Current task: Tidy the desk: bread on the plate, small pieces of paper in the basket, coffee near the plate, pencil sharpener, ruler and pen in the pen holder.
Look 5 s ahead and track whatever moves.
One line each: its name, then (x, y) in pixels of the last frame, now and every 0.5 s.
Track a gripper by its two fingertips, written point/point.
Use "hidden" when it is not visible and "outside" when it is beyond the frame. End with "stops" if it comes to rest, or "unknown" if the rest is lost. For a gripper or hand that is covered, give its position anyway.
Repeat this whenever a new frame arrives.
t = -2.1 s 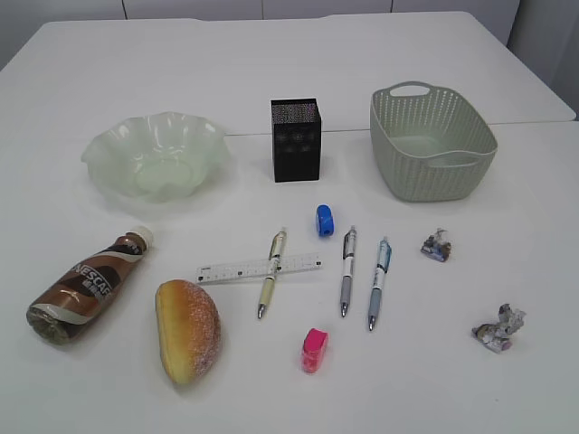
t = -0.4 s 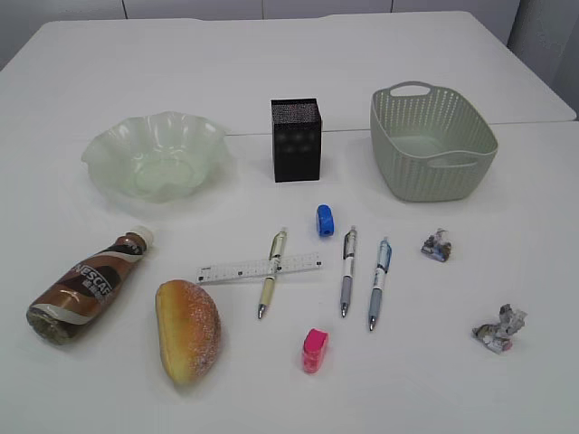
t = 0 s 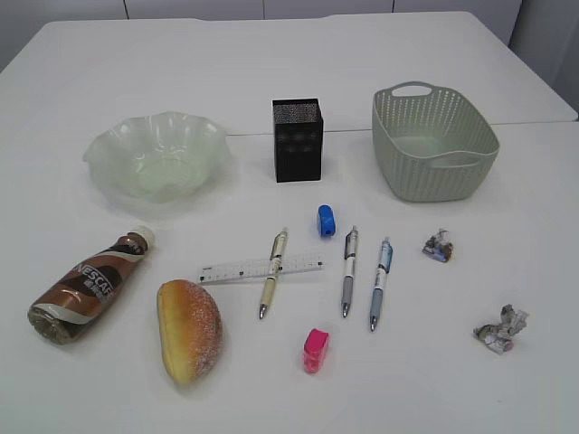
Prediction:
sugared bread roll: (190, 331) (192, 332) (192, 332) (192, 332) (192, 332) (192, 332) (192, 332) (192, 332) (192, 332) (190, 332) (174, 333)
robot's left gripper: outside outside outside (15, 134)/(83, 124) (125, 251)/(190, 249) (152, 271)/(213, 266) (162, 295)/(223, 286) (163, 308)/(223, 297) (167, 322)/(226, 313) (168, 335)/(224, 327) (169, 339)/(200, 336)

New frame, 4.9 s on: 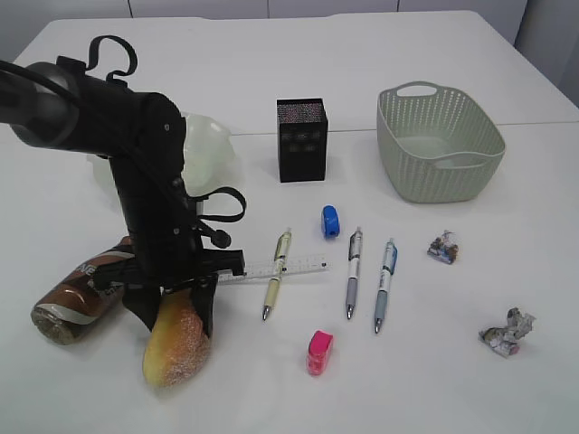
sugared bread roll: (178, 334) (154, 330) (150, 254) (118, 120) (88, 73) (113, 104) (139, 122) (154, 129) (164, 140) (174, 151) (179, 152)
robot's left gripper: (171, 339)/(208, 334) (152, 338)/(176, 339) (161, 257)/(185, 257) (110, 96)/(134, 101) (83, 47)/(106, 48) (110, 94)/(128, 91) (145, 113)/(161, 111) (146, 114)/(172, 111) (137, 121)/(176, 117) (135, 111)/(176, 109) (116, 93)/(161, 90)

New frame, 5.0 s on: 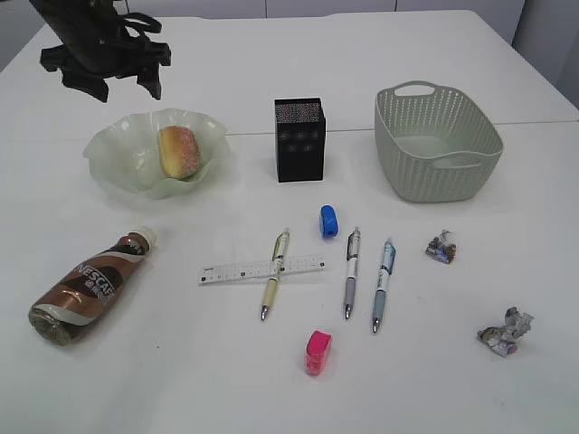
robot's left gripper: (115, 91)/(161, 89) (147, 95)/(191, 92) (108, 101)/(157, 101) (76, 61)/(128, 61) stops
robot's right gripper: outside outside outside (574, 301)/outside (498, 324)/(557, 330) (492, 311)/(549, 313) (489, 335)/(544, 337) (485, 336)/(540, 337) (487, 346)/(537, 347) (494, 345)/(528, 346) (501, 346)/(522, 347)

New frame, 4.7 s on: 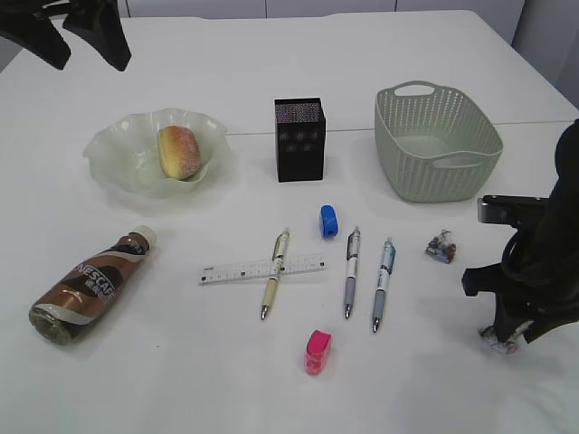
larger crumpled paper: (506, 333) (509, 332) (512, 331) (515, 330) (506, 286) (499, 185) (486, 81) (462, 89) (457, 120) (451, 151) (448, 165)
robot's right gripper: (498, 344)/(523, 345) (503, 351)/(525, 352) (508, 354)/(523, 354) (512, 337)/(527, 338) (512, 316)/(528, 317) (489, 191)/(503, 192) (491, 59)/(504, 58) (457, 92)/(469, 91) (433, 94)/(475, 90) (441, 87)/(482, 87) (429, 101)/(465, 103)

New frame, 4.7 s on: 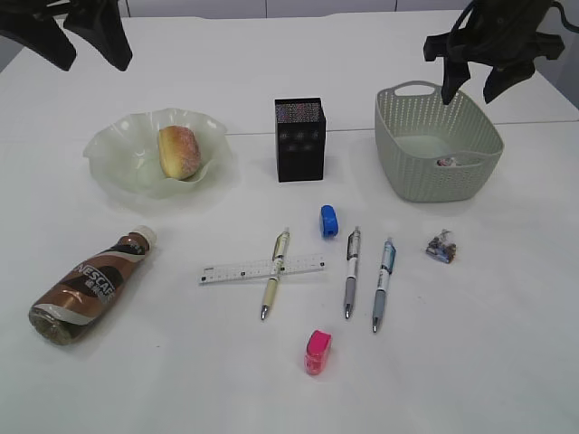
robot's right gripper: (445, 101)/(483, 100) (427, 120)/(463, 123) (445, 165)/(484, 168) (426, 201)/(462, 198) (423, 232)/(457, 228) (419, 230)/(458, 226) (417, 238)/(455, 234) (415, 247)/(453, 243) (416, 245)/(449, 241) (421, 248)/(449, 244) (421, 254)/(447, 250)

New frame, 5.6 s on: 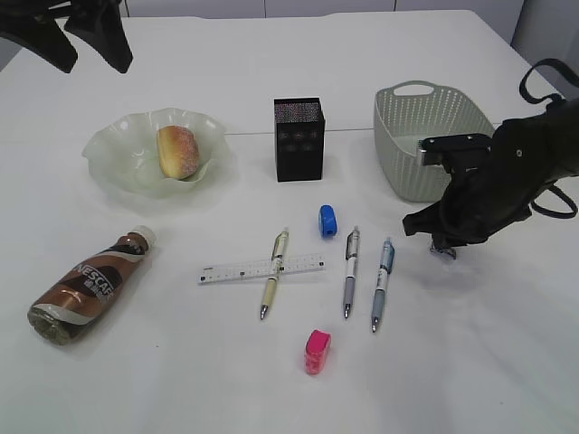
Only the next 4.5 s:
smaller crumpled paper: (443, 247) (468, 191) (450, 93) (459, 92) (449, 120) (433, 158) stops
robot's left gripper: (80, 61)/(127, 60) (81, 61)/(128, 60) (88, 62)/(134, 60) (88, 62)/(134, 60) (88, 62)/(134, 60) (88, 62)/(134, 60) (82, 48)/(129, 45) (46, 92)/(96, 96) (76, 141)/(123, 147) (101, 208)/(144, 215)
robot's right gripper: (435, 247)/(436, 247) (458, 192)/(459, 192) (446, 88)/(447, 88) (461, 87)/(462, 87) (434, 100)/(476, 96) (451, 102)/(498, 100) (468, 77)/(519, 76) (529, 48)/outside outside outside

